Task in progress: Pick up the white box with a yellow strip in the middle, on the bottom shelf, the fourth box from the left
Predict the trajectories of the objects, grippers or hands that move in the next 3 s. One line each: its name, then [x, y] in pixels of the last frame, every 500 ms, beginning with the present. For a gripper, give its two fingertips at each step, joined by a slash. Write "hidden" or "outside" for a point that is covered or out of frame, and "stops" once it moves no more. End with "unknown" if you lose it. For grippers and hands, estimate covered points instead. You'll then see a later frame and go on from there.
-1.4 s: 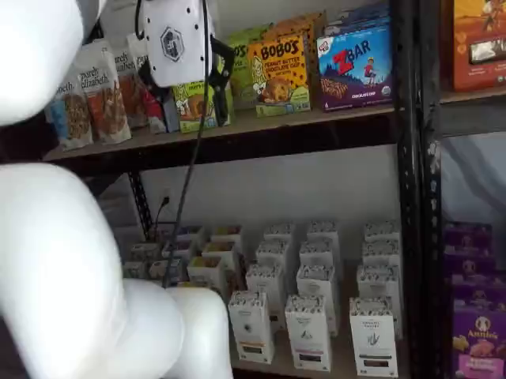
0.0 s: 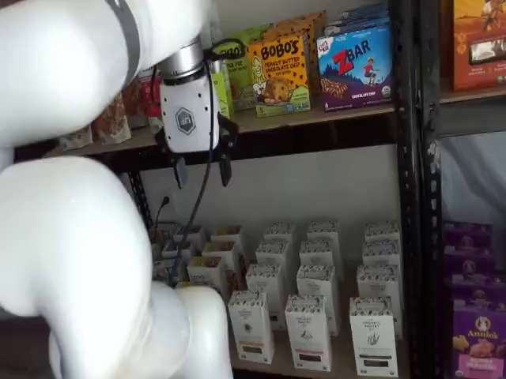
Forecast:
gripper: [185, 178]/[225, 177] [186, 207]/[223, 208] [186, 237]/[220, 236] [184, 262]/[216, 261] [190, 279]/[221, 277] [201, 292]/[230, 293] [209, 304]/[238, 306]

